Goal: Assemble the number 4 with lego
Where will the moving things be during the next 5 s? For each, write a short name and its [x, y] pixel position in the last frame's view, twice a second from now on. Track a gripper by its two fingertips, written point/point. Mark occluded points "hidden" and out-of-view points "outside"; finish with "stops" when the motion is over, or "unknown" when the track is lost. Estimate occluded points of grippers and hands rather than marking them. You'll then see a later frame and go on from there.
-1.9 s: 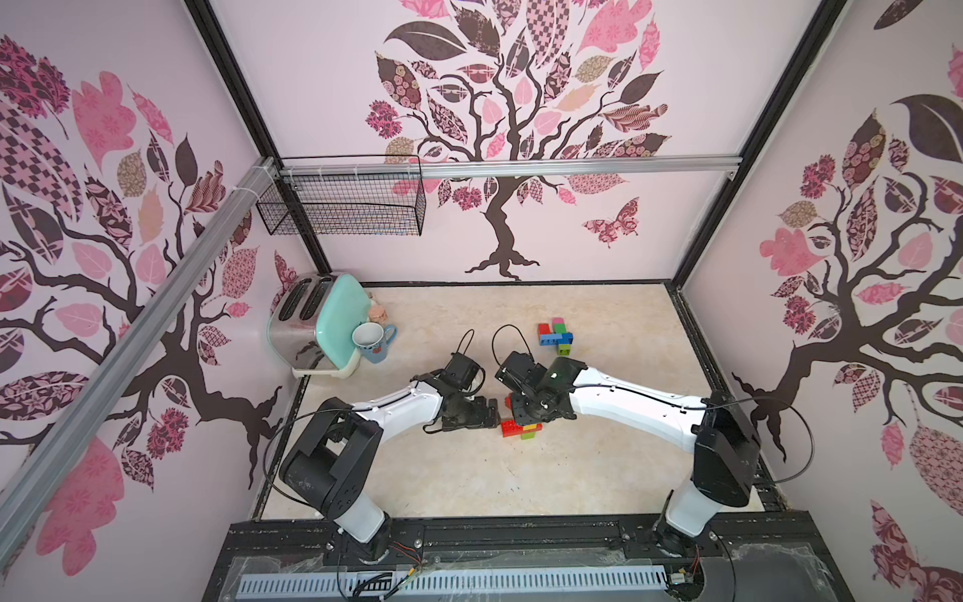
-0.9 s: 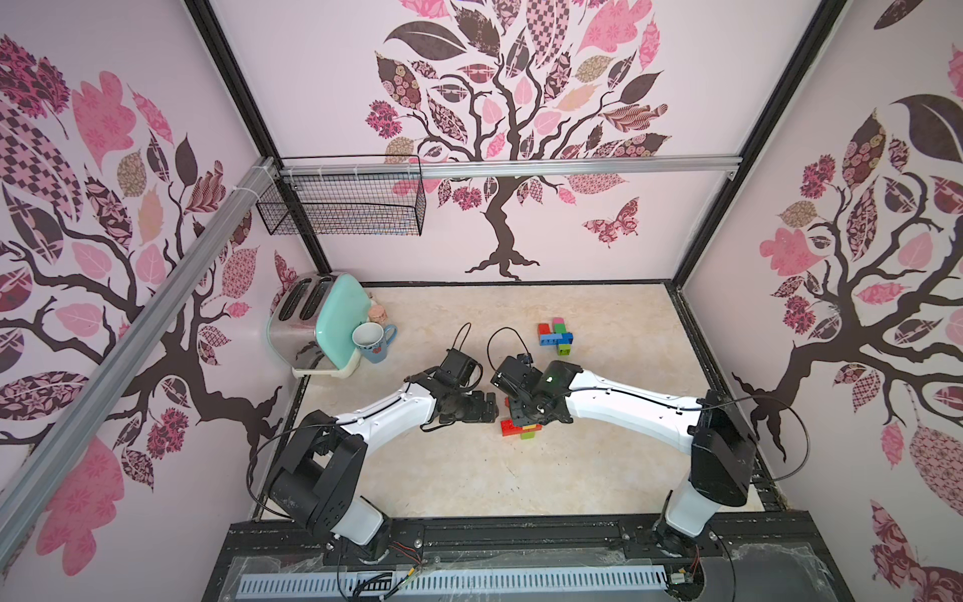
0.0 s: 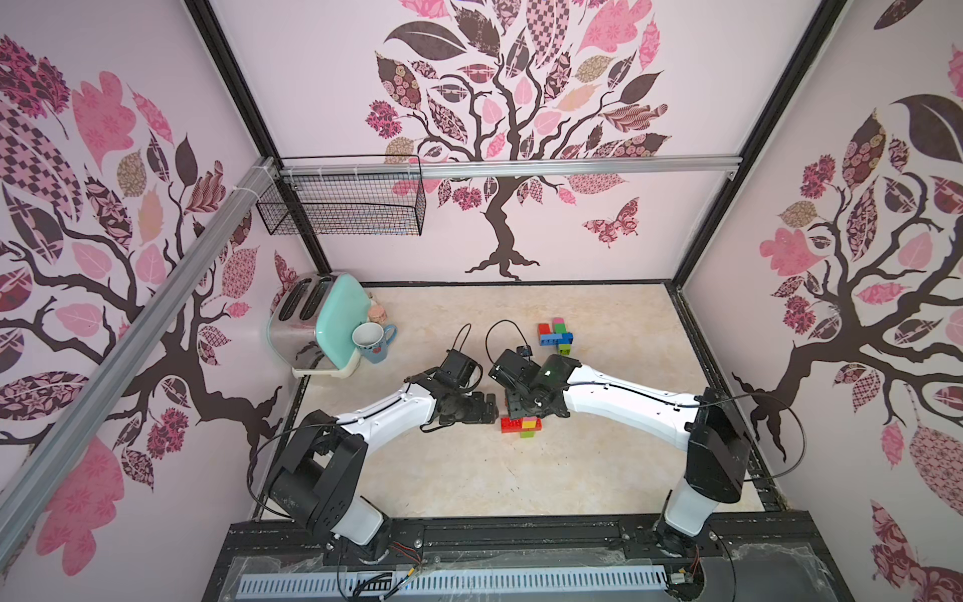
small red lego brick: [513, 402] [513, 402] [513, 402] [510, 400] [494, 390] [492, 389] [492, 387] [491, 386] [481, 386] [476, 387] [472, 390]
robot's left gripper: [463, 415]/[497, 415] [460, 414]/[493, 414] [464, 408]/[498, 409] [464, 406]/[498, 406] [441, 386]/[476, 382] [427, 380]/[462, 372] [423, 384]/[457, 375] [438, 384]/[468, 374] [461, 387]/[482, 376] [476, 381]/[482, 377] [466, 386]/[476, 386]
robot's right gripper: [514, 405]/[539, 401] [542, 361]/[578, 367] [538, 394]/[544, 394] [517, 407]/[518, 407] [503, 390]/[511, 390] [488, 384]/[506, 364] [490, 394]/[498, 379] [490, 392]/[494, 382] [477, 391]/[480, 380] [473, 388]/[476, 377] [495, 383]/[513, 353]

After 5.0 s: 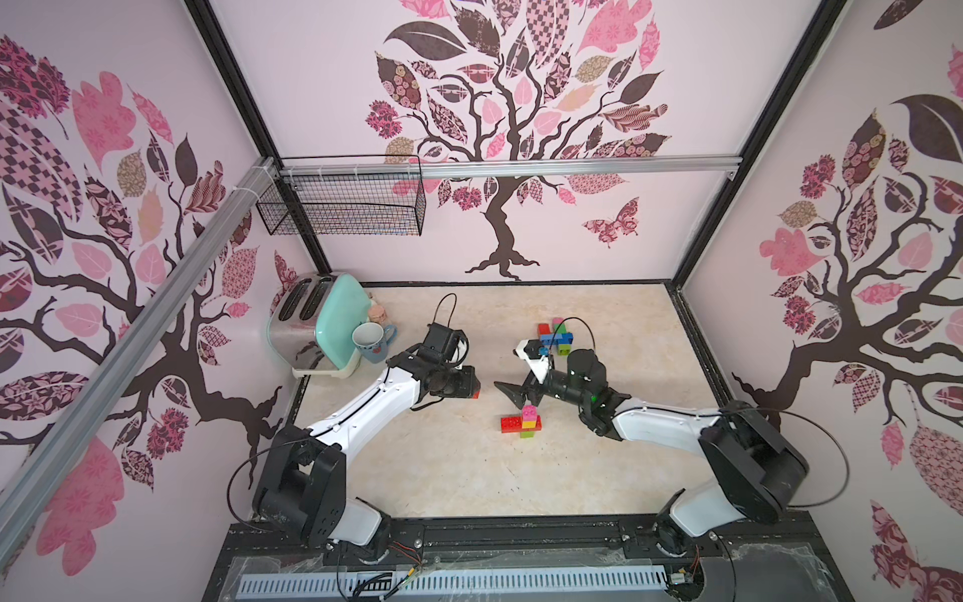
small red lego brick: [472, 390] [467, 408] [468, 411] hidden [462, 400] [465, 404] [465, 406] [465, 406] [465, 406] [462, 398] [458, 387]
robot's left gripper: [466, 386]/[476, 386] [463, 408]/[472, 412] [463, 402]/[473, 408] [460, 401]/[474, 409] [451, 400]/[481, 410] [447, 402]/[478, 411] [460, 395]/[482, 404] [463, 400]/[476, 406] [465, 401]/[474, 405] [458, 394]/[467, 397] [456, 377]/[466, 378]
robot's right gripper: [495, 383]/[513, 353] [548, 351]/[583, 342] [559, 352]/[596, 348] [559, 352]/[596, 349] [560, 352]/[597, 349] [558, 352]/[595, 349] [555, 351]/[592, 345] [555, 350]/[592, 343] [555, 349]/[592, 342] [541, 366]/[571, 358] [518, 397]/[548, 388]

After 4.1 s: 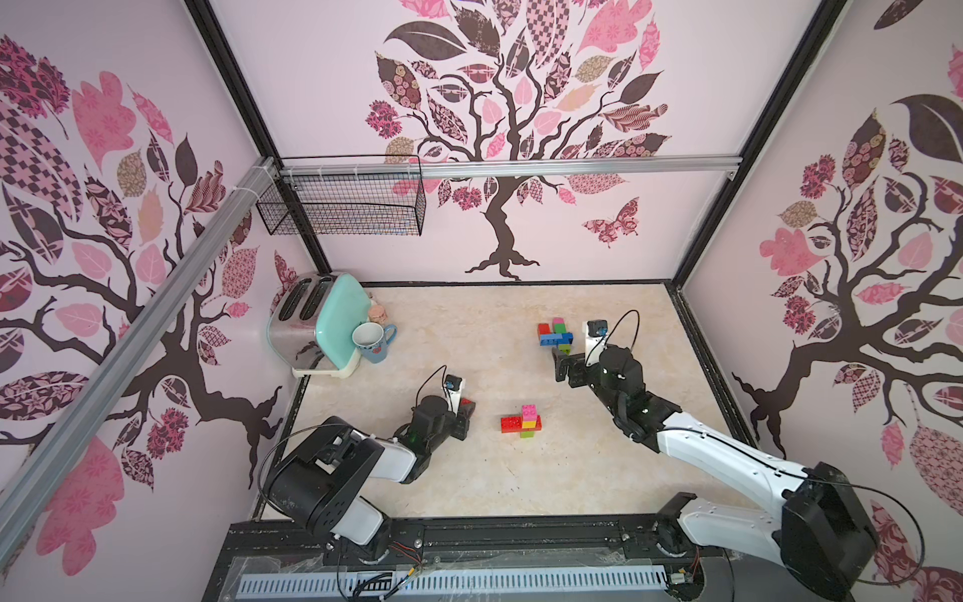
small red lego brick: [465, 406] [461, 395] [457, 384] [456, 382] [456, 379] [456, 377] [456, 377] [457, 376] [462, 374] [474, 383] [486, 396]
robot's left gripper: [463, 401]/[473, 405] [457, 389]/[467, 392] [456, 376]/[466, 378] [454, 380]/[465, 381] [454, 374]/[464, 375] [451, 376]/[462, 377] [451, 376]/[462, 377] [454, 373]/[464, 374] [461, 368]/[471, 371] [468, 373]/[478, 378] [488, 393]/[496, 399]
robot's right gripper: [553, 349]/[589, 343] [534, 375]/[563, 367] [518, 399]/[548, 391] [512, 415]/[539, 405] [523, 424]/[543, 416] [518, 417]/[533, 410] [518, 416]/[530, 409] [512, 411]/[523, 403] stops

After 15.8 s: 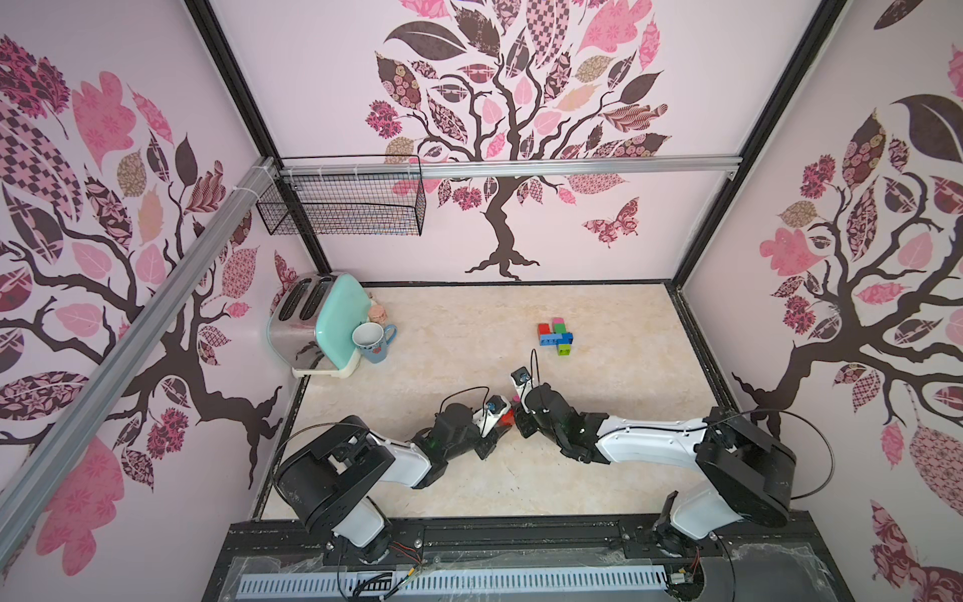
small red lego brick: [506, 412] [507, 414] [508, 413] [509, 412] [503, 401] [489, 373] [479, 345] stops
red, yellow, pink and green lego assembly: [516, 415] [517, 415] [520, 413] [521, 412] [515, 400] [501, 372] [491, 345] [496, 342] stops
robot's left gripper: [503, 417]/[511, 427] [504, 418]/[511, 427] [506, 418]/[513, 427] [507, 417]/[513, 426] [504, 416]/[511, 426] [489, 382]/[498, 388] [483, 354]/[491, 353] [491, 354]/[497, 348] stops
robot's right gripper: [511, 407]/[521, 400] [514, 408]/[524, 401] [528, 423]/[548, 410] [536, 425]/[569, 404] [584, 386]/[621, 393] [567, 383]/[601, 390] stops

